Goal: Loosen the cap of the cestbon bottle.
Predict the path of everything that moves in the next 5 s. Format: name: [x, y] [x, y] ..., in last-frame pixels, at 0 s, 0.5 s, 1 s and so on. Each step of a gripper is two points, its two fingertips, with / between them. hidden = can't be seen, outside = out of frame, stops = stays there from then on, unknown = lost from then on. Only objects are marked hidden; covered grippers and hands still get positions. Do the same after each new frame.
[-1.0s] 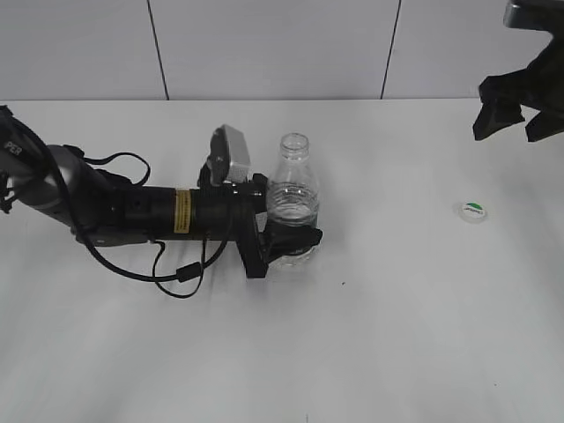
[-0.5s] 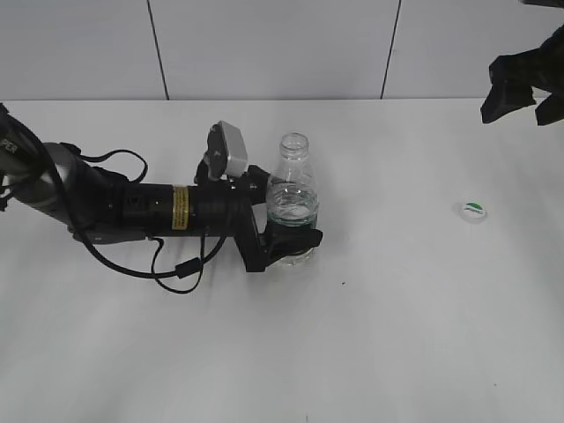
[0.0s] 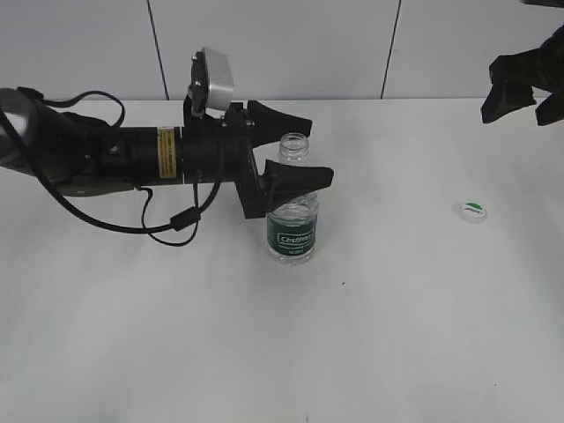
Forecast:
robot's left gripper: [319, 135]/[331, 170] [298, 36]/[320, 73] outside/[173, 12] [66, 85]/[118, 99] outside/[41, 147] outside outside outside stops
robot's right gripper: [488, 120]/[536, 119] [492, 92]/[539, 92] [491, 78]/[539, 80] [496, 104]/[544, 105] [542, 141]/outside outside outside outside stops

